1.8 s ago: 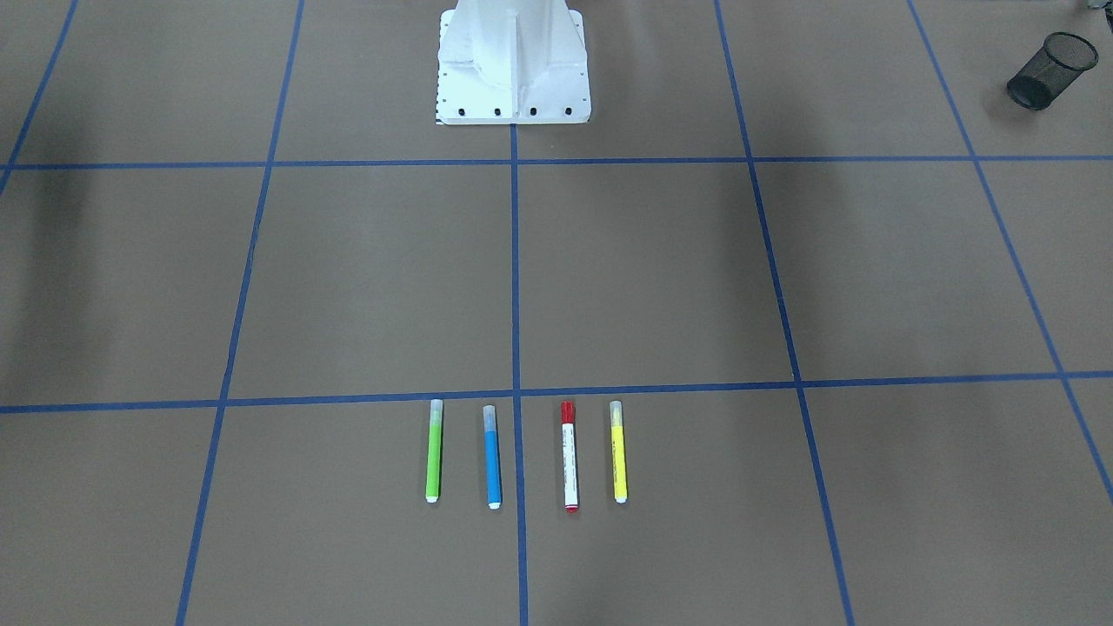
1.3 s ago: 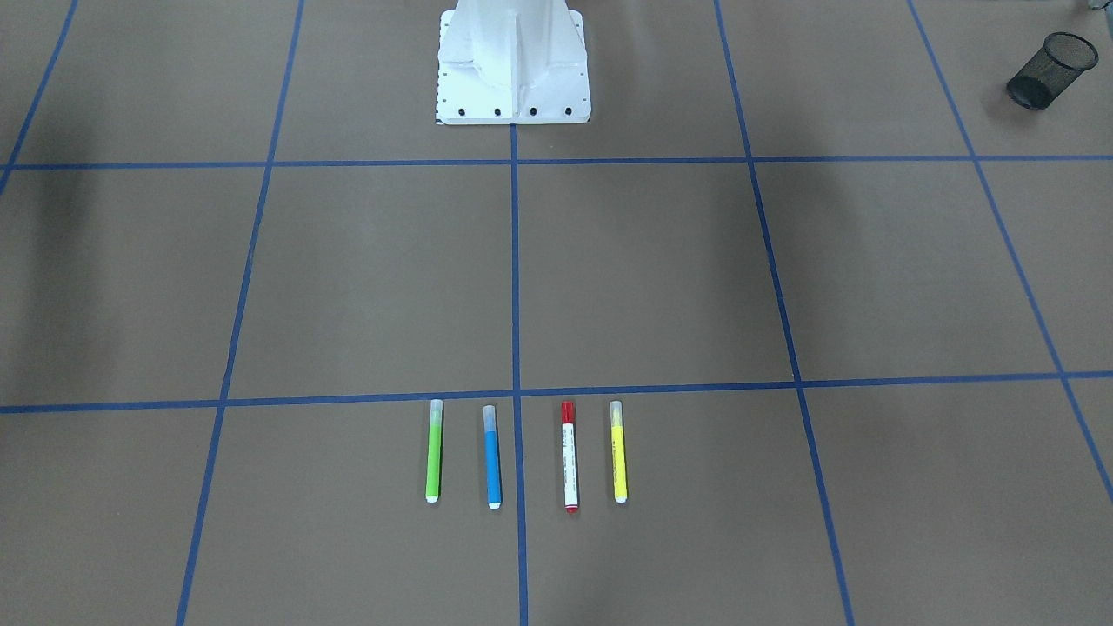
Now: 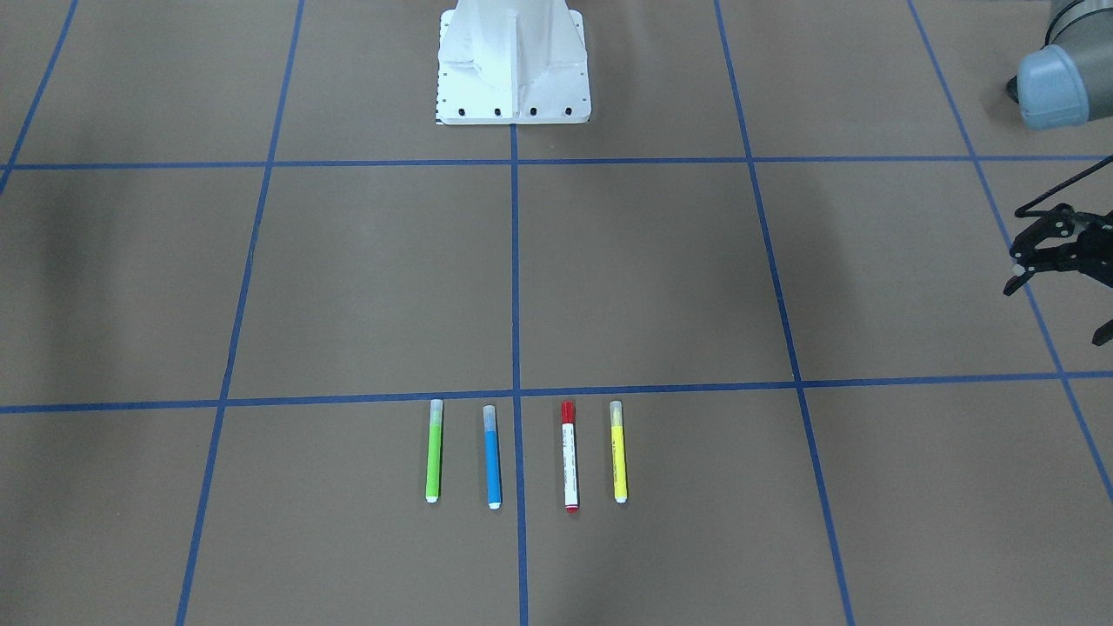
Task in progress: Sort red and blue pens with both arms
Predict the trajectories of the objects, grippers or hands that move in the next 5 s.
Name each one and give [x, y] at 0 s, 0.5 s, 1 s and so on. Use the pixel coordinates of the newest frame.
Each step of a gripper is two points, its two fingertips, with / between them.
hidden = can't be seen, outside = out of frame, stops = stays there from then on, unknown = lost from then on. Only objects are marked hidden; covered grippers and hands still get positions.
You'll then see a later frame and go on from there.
robot's left gripper: [1016, 356]/[936, 320] [801, 376]/[733, 343] [698, 409]/[629, 383] [620, 414]/[552, 405] [592, 420]/[527, 415] [577, 422]/[527, 418] [571, 425]/[535, 422] [568, 425]/[542, 423] stops

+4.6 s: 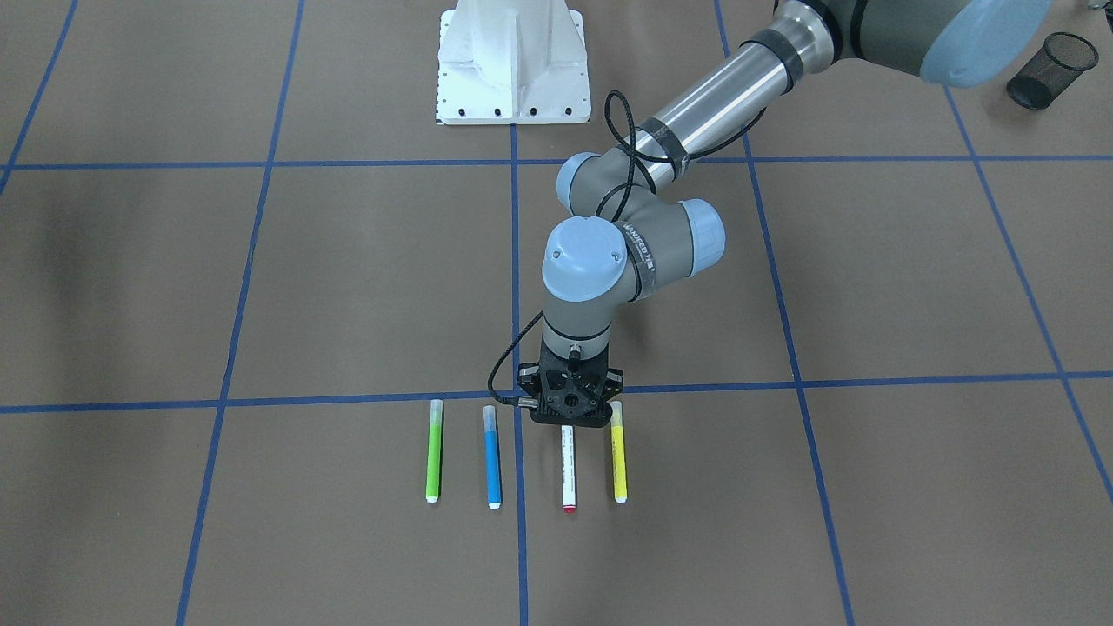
red and white pen: [569, 457] [559, 457] [565, 437] [662, 380] [859, 312] hidden hidden hidden hidden hidden hidden
robot's left gripper: [567, 425]/[549, 424] [556, 423]/[543, 422] [558, 401]/[544, 399] [666, 332]/[651, 330] [878, 258]/[860, 254] outside outside outside outside outside outside

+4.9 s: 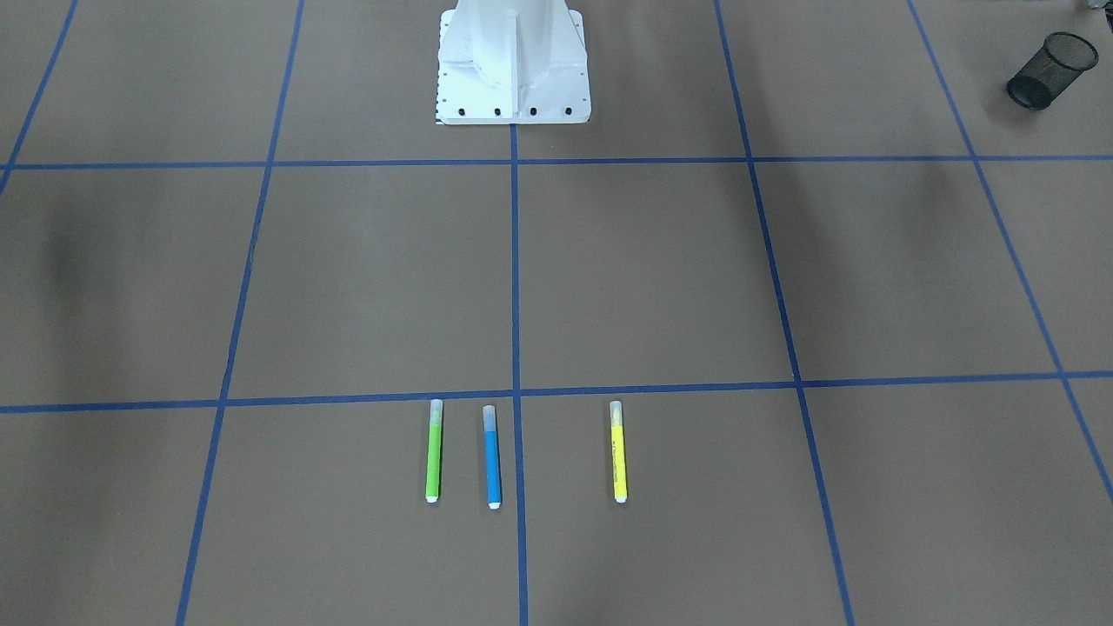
robot's left gripper: outside outside/[1032, 0] [1028, 13]/[1032, 18] [1031, 17]/[1043, 33] [1063, 8]/[1081, 28] outside outside outside outside outside outside
robot's right gripper: outside outside outside outside outside outside outside outside [70, 313]/outside [276, 371]/[193, 370] [441, 408]/[362, 402]

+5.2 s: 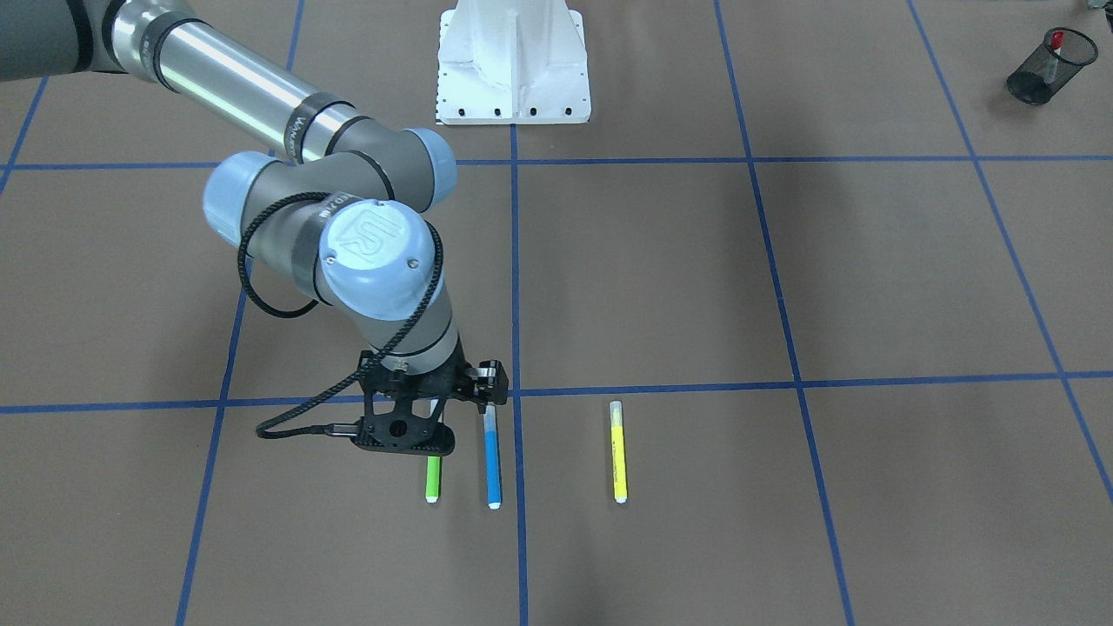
blue pen: [492, 457] [492, 457] [492, 457] [492, 457] [492, 457] [492, 457] [492, 457] [491, 457] [493, 458] [495, 462] [377, 458]
robot's right gripper: [472, 414]/[395, 409] [518, 432]/[447, 428] [512, 437]/[460, 435] [497, 433]/[468, 432] [491, 433]/[466, 432] [489, 432]/[465, 432] [489, 431]/[467, 430] [489, 429]/[471, 428] [491, 427]/[478, 427] [503, 427]/[490, 427] [455, 430]/[440, 430]

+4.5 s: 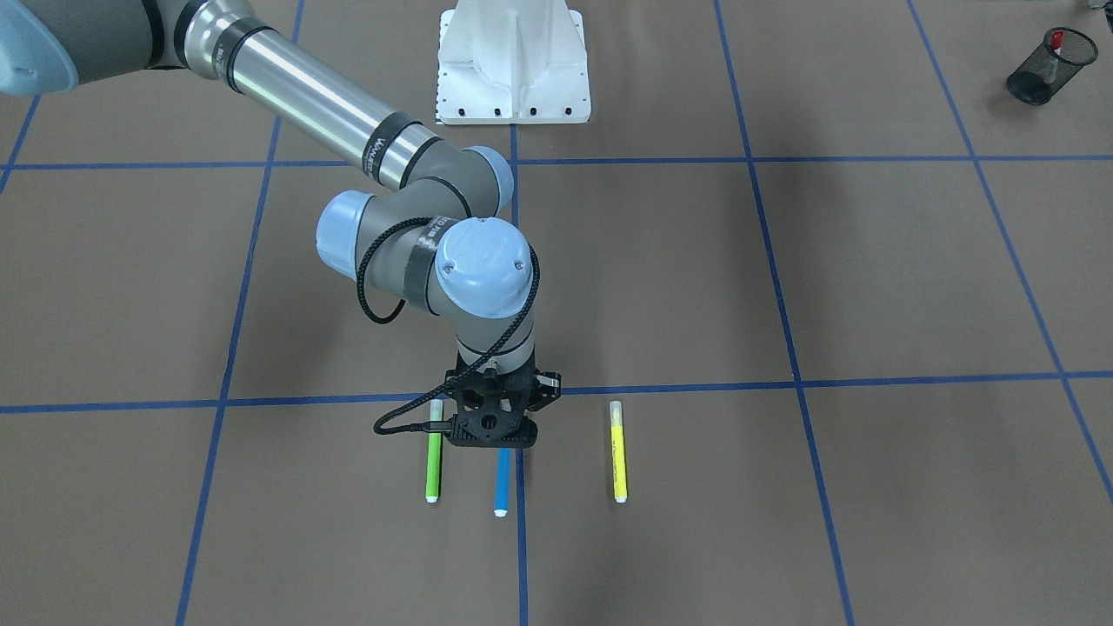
blue pen: [504, 463] [386, 459] [267, 455] hidden hidden hidden hidden hidden hidden hidden hidden
robot's right gripper: [503, 426]/[490, 426] [463, 431]/[448, 430] [293, 403]/[276, 404] [72, 363]/[53, 365] outside outside outside outside outside outside outside

